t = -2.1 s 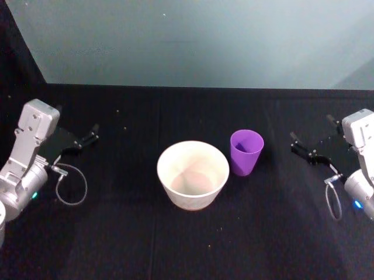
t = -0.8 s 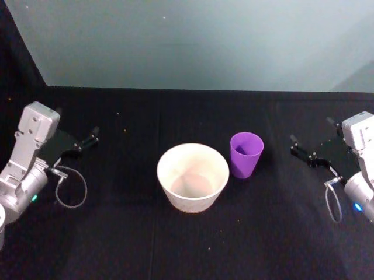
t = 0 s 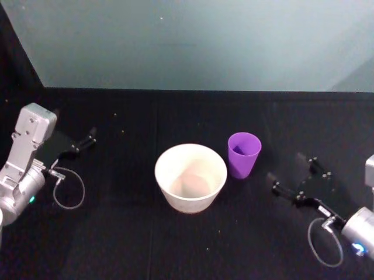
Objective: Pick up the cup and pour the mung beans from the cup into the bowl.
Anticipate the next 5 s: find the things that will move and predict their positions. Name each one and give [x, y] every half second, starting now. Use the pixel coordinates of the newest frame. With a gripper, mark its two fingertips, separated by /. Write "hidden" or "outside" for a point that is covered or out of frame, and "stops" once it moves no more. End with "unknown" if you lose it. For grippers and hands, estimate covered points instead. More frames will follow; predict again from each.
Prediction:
purple cup: [245, 154] [245, 154] [245, 154] [243, 151] [243, 152] [243, 152] [246, 143] [250, 134] [255, 123] [267, 101] [280, 79]
robot's right gripper: [268, 175]/[296, 155] [243, 172]/[269, 152] [232, 157]/[259, 139] [228, 152]/[254, 135] [225, 150]/[251, 134] [223, 150]/[249, 133] [225, 148]/[246, 135] [227, 144]/[247, 132] [239, 112]/[260, 99] [257, 74]/[281, 61] [260, 71]/[283, 58]

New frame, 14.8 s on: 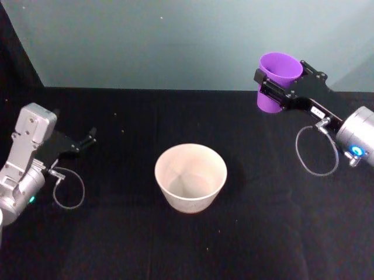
purple cup: [278, 80] [278, 80] [259, 77] [231, 94] [227, 104] [228, 114] [230, 122] [230, 125] [228, 126] stops
green mung beans: hidden hidden hidden hidden [235, 108] [233, 117] [232, 126] [228, 132] [219, 139] [208, 156] [197, 172]
robot's right gripper: [259, 71]/[283, 58] [259, 71]/[283, 58] [241, 70]/[264, 54] [214, 95]/[234, 74] [212, 114]/[226, 86] [214, 129]/[221, 101] [215, 137]/[218, 110] [214, 140]/[214, 115] [214, 140]/[211, 117] [211, 141]/[206, 120] [211, 142]/[205, 121]

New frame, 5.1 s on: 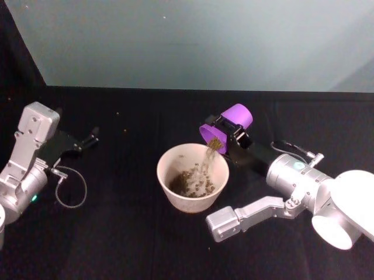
purple cup: [226, 128] [225, 128] [224, 121] [230, 115] [235, 109] [249, 115] [253, 131] [252, 143] [248, 147] stops
green mung beans: [195, 176] [191, 183] stops
robot's right gripper: [211, 142]/[204, 122] [211, 143]/[202, 125] [212, 138]/[200, 124] [211, 136]/[199, 122] [217, 120]/[227, 92] [234, 120]/[253, 97] [240, 132]/[259, 117] [236, 140]/[254, 125] [232, 143]/[249, 129] [231, 145]/[251, 128] [233, 138]/[256, 118]

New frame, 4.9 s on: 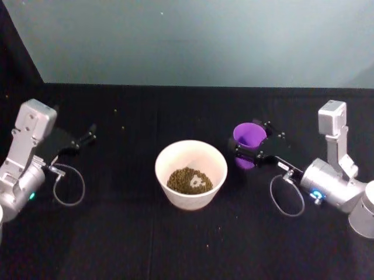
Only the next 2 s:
robot's right gripper: [231, 141]/[254, 122] [250, 114]/[279, 96] [286, 99]/[321, 89] [290, 98]/[326, 90] [290, 98]/[326, 90]

